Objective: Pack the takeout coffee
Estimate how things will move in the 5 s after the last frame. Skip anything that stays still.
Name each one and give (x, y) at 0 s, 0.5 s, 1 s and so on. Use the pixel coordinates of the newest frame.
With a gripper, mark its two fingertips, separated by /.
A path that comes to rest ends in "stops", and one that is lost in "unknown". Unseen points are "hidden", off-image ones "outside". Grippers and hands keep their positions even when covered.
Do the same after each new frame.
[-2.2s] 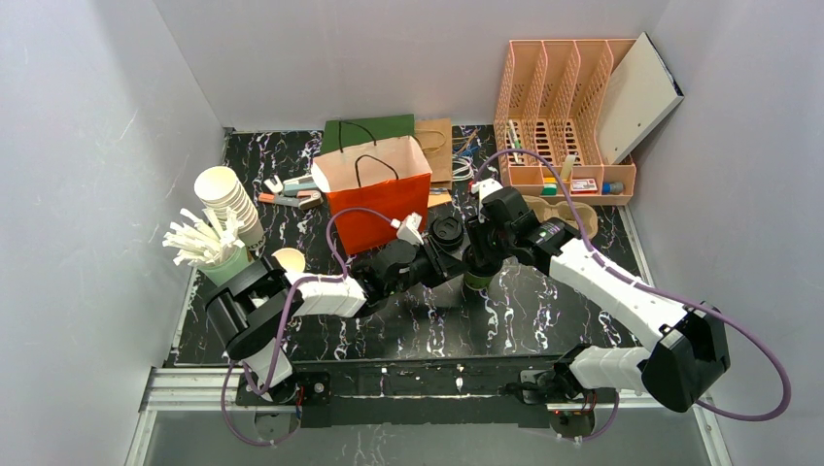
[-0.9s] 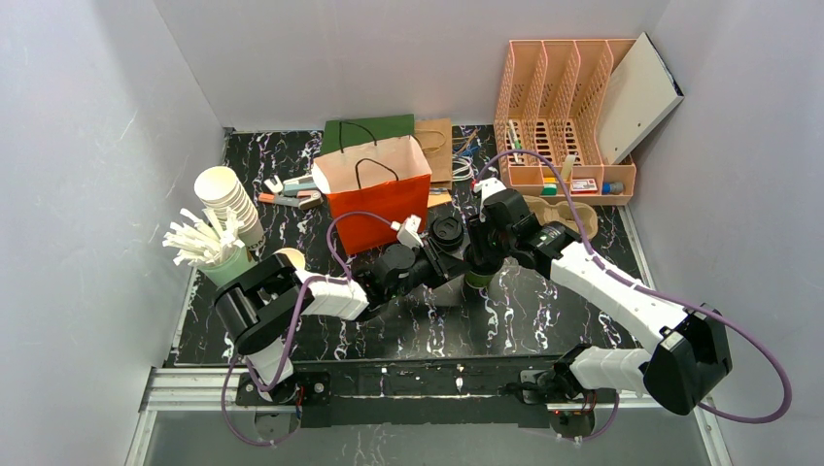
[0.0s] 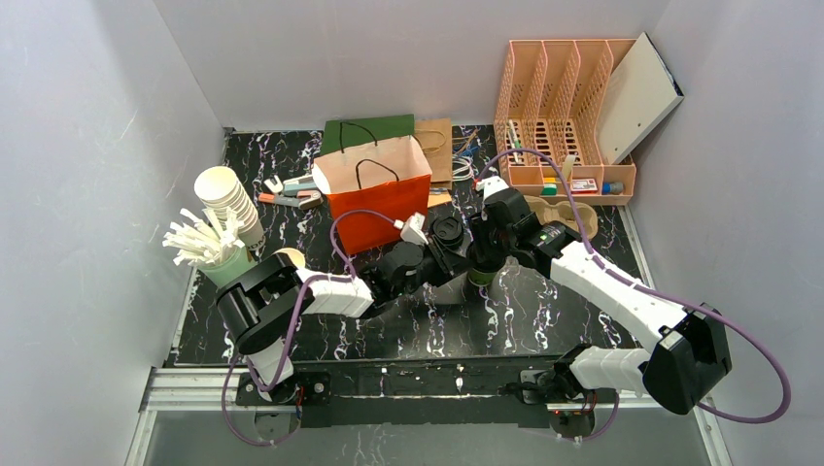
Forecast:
left gripper: (467, 259)/(470, 268) (470, 257)/(471, 266) (470, 257)/(471, 266) (470, 257)/(471, 266) (472, 254)/(471, 265) (474, 251)/(471, 264) (476, 245)/(474, 259) (475, 238)/(470, 251) (480, 241)/(470, 255) (489, 245)/(473, 257) (496, 247)/(474, 257)
right gripper: (472, 247)/(487, 266) (474, 246)/(488, 265) (474, 246)/(488, 265) (474, 246)/(488, 265) (475, 245)/(487, 264) (475, 245)/(487, 263) (474, 241)/(484, 259) (482, 236)/(490, 255) (507, 251)/(511, 267) (504, 269)/(513, 281) (498, 270)/(507, 282)

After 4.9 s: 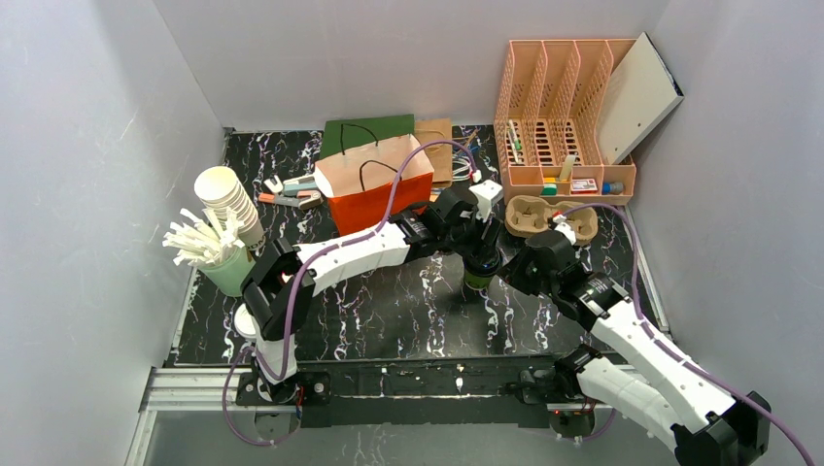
left gripper: (496, 247)/(474, 257) (496, 247)/(474, 257) (494, 247)/(473, 257) (494, 246)/(471, 256) (493, 244)/(470, 254) (492, 242)/(469, 252) (491, 242)/(469, 252) (489, 241)/(467, 251) (501, 248)/(478, 257) (502, 238)/(484, 247) (495, 220)/(480, 236)

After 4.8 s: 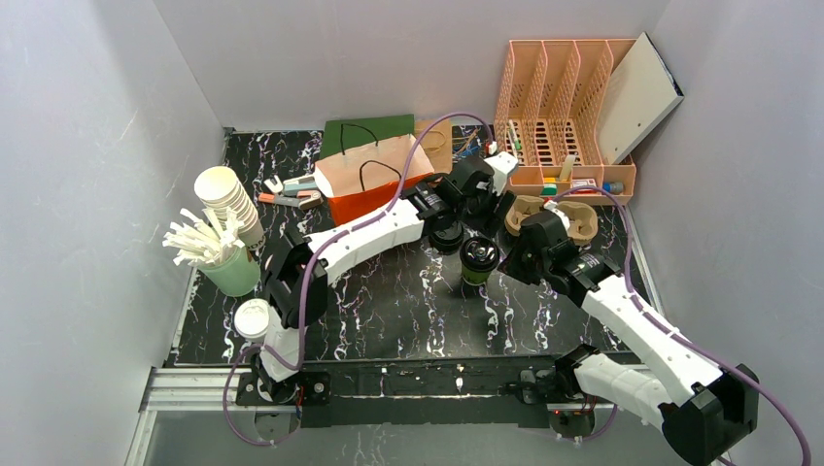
orange paper bag: (376, 185) (376, 186) (376, 187) (377, 190) (381, 197) (382, 201) (382, 202) stops
left gripper: (506, 216)/(489, 233) (473, 229)/(460, 244) (458, 237)/(449, 251) (462, 239)/(454, 252) (463, 239)/(455, 252) (463, 239)/(456, 252) (463, 238)/(456, 252) (463, 237)/(455, 251) (464, 235)/(454, 249) (465, 228)/(453, 242) (453, 207)/(443, 226)
right gripper: (500, 264)/(507, 275) (505, 257)/(511, 268) (505, 254)/(512, 264) (502, 255)/(508, 264) (500, 254)/(506, 263) (499, 253)/(504, 262) (498, 252)/(503, 261) (497, 251)/(502, 260) (496, 249)/(502, 258) (502, 241)/(507, 253) (491, 227)/(491, 250)

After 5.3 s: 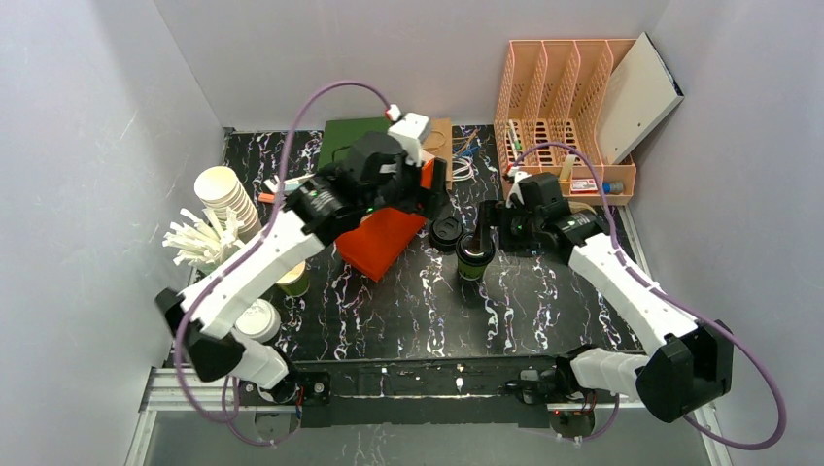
green cup with black lid: (474, 256) (472, 255) (472, 252) (472, 241) stops
open green paper cup: (288, 273) (288, 273) (288, 273) (288, 273) hidden hidden hidden (349, 301) hidden hidden hidden
left gripper: (444, 193)/(435, 216) (355, 203)/(355, 233) (323, 230)/(324, 260) (325, 248)/(322, 274) (338, 260)/(323, 283) (345, 253)/(326, 276) (352, 268)/(333, 290) (359, 283)/(340, 304) (400, 297)/(383, 316) (444, 303)/(430, 322) (437, 291)/(421, 314)
right gripper: (482, 219)/(479, 248) (460, 238)/(464, 267) (458, 237)/(463, 266) (458, 228)/(461, 259) (465, 224)/(468, 255) (474, 221)/(475, 254) stops

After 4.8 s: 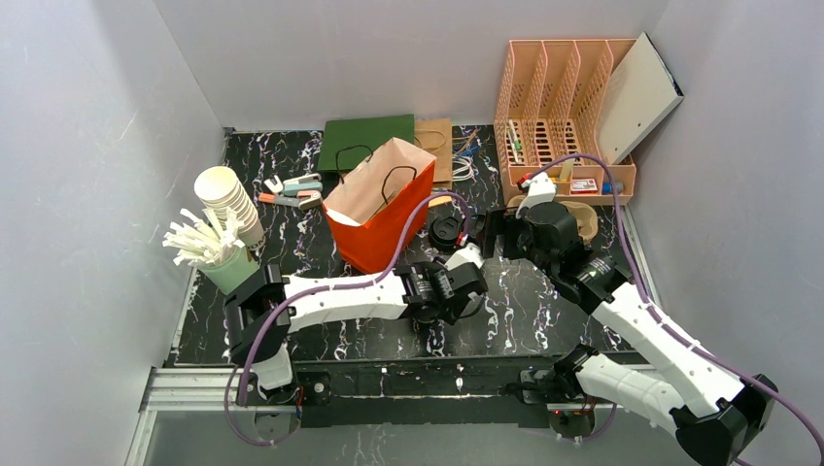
orange paper bag: (380, 207) (380, 206) (378, 202) (376, 198) (370, 194) (363, 191) stops
left gripper: (439, 295)/(425, 317) (433, 285)/(415, 310) (425, 281)/(408, 303) (416, 264)/(404, 284) (402, 256)/(390, 275) (389, 248)/(376, 267) (374, 243)/(362, 262) (360, 241)/(348, 260) (345, 238)/(334, 258) (331, 236)/(321, 256) (316, 234)/(307, 254)

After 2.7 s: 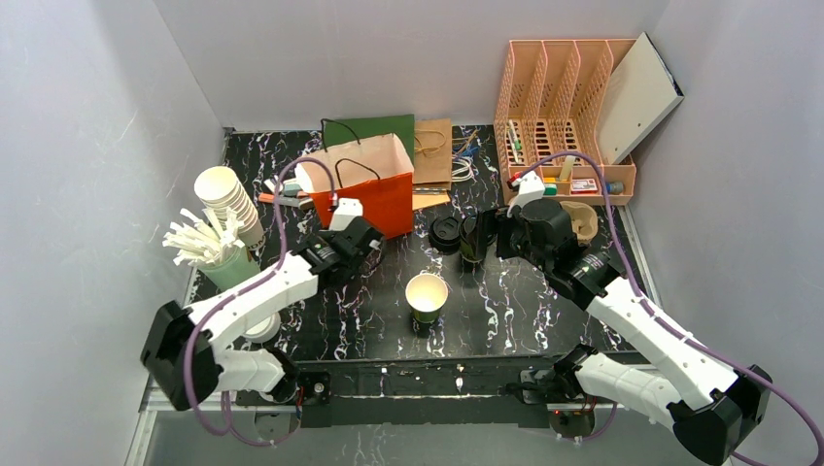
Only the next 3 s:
left gripper: (382, 245)/(369, 263) (368, 242)/(356, 261) (353, 240)/(342, 259) (339, 237)/(328, 257) (324, 235)/(314, 255) (310, 233)/(301, 254) (295, 230)/(287, 252)
right gripper: (475, 221)/(476, 254) (473, 223)/(474, 255) (470, 224)/(472, 256) (467, 225)/(470, 258) (465, 226)/(468, 259) stops

